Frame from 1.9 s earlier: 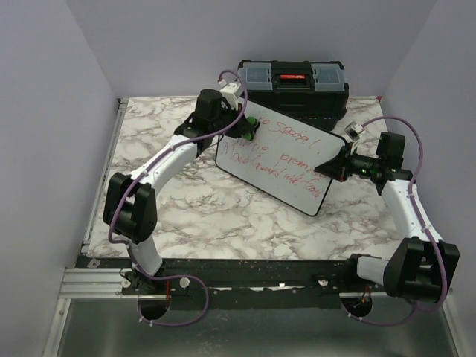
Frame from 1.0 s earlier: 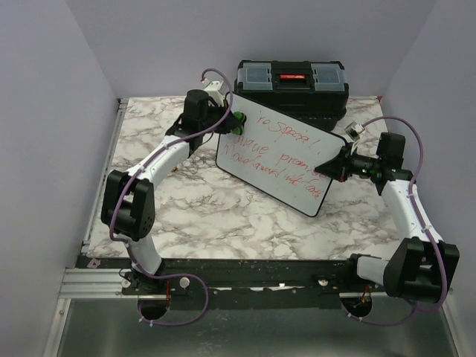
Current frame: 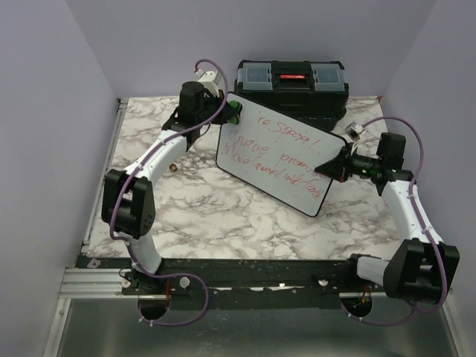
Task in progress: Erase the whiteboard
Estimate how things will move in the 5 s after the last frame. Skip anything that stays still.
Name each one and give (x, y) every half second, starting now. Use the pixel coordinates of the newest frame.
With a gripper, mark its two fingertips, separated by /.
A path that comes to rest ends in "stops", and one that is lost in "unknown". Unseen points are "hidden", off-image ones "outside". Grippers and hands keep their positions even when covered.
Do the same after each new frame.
green and black eraser: (234, 112) (251, 120) (254, 131) (259, 122) (260, 115) (255, 133) (259, 121) (256, 136) (260, 125) stops
robot's left gripper: (237, 111)/(237, 111) (253, 119)/(253, 119) (259, 125)/(259, 125) (258, 131)/(258, 131) (262, 113)/(262, 113) (256, 137)/(256, 137) (261, 117)/(261, 117) (256, 141)/(256, 141) (262, 123)/(262, 123) (264, 117)/(264, 117) (261, 126)/(261, 126)

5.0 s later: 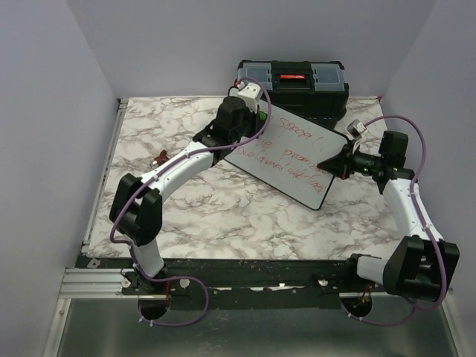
green and black eraser: (261, 122) (263, 123) (263, 116) (256, 138) (258, 130) (259, 124) (257, 128) (258, 120) (258, 126) (260, 129) (261, 124)
robot's left gripper: (262, 123)/(262, 123) (261, 125)/(261, 125) (263, 115)/(263, 115) (255, 143)/(255, 143) (259, 129)/(259, 129) (262, 122)/(262, 122) (258, 129)/(258, 129) (259, 117)/(259, 117) (260, 118)/(260, 118) (260, 132)/(260, 132) (264, 112)/(264, 112)

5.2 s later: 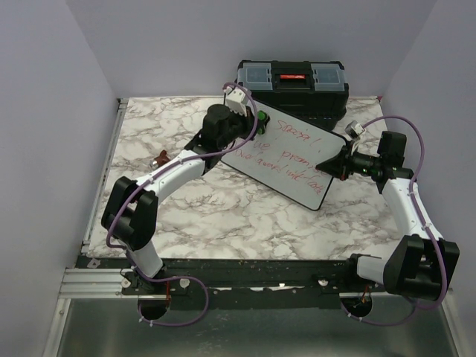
green and black eraser: (262, 122) (263, 125) (263, 128) (264, 132) (265, 128) (266, 123) (267, 123) (268, 122) (266, 131) (267, 133) (269, 135)
robot's left gripper: (263, 122)/(263, 122) (263, 133)/(263, 133) (267, 118)/(267, 118) (265, 131)/(265, 131) (266, 126)/(266, 126) (268, 122)/(268, 122) (265, 134)/(265, 134) (270, 118)/(270, 118) (266, 134)/(266, 134) (267, 128)/(267, 128) (271, 123)/(271, 123)

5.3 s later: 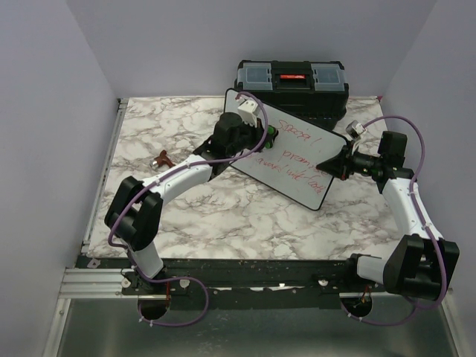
green and black eraser: (270, 137) (273, 137) (277, 137) (283, 138) (281, 136) (267, 123) (267, 121) (283, 123) (278, 123) (274, 122) (271, 123)
robot's left gripper: (272, 136)/(272, 136) (273, 127)/(273, 127) (279, 133)/(279, 133) (285, 136)/(285, 136) (281, 133)/(281, 133) (266, 122)/(266, 122) (268, 120)/(268, 120) (286, 123)/(286, 123) (279, 127)/(279, 127) (267, 118)/(267, 118) (281, 129)/(281, 129)

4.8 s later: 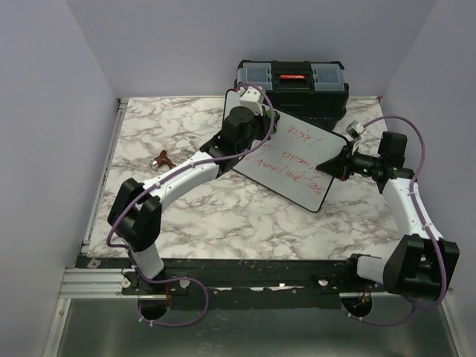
green and black eraser: (271, 122) (267, 125) (260, 129) (238, 112) (253, 111) (298, 126) (283, 121) (273, 118) (287, 128) (291, 135) (289, 138)
robot's left gripper: (274, 121)/(274, 121) (279, 135)/(279, 135) (266, 134)/(266, 134) (232, 107)/(232, 107) (259, 109)/(259, 109) (300, 126)/(300, 126) (267, 112)/(267, 112) (283, 122)/(283, 122) (295, 133)/(295, 133) (281, 127)/(281, 127) (287, 134)/(287, 134)

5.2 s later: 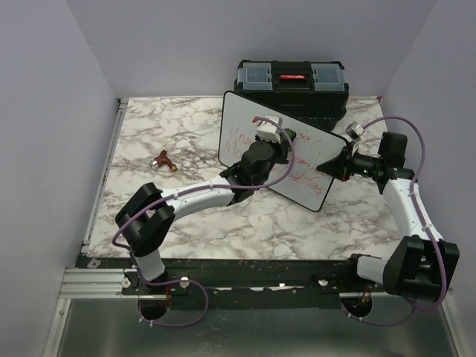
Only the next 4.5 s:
green and black eraser: (288, 140) (291, 141) (294, 142) (297, 144) (301, 134) (300, 142) (303, 143) (305, 141) (295, 161) (303, 147)
robot's left gripper: (289, 140)/(289, 140) (292, 139)/(292, 139) (297, 136)/(297, 136) (299, 145)/(299, 145) (300, 133)/(300, 133) (299, 140)/(299, 140) (301, 144)/(301, 144) (304, 141)/(304, 141) (296, 160)/(296, 160) (301, 148)/(301, 148)

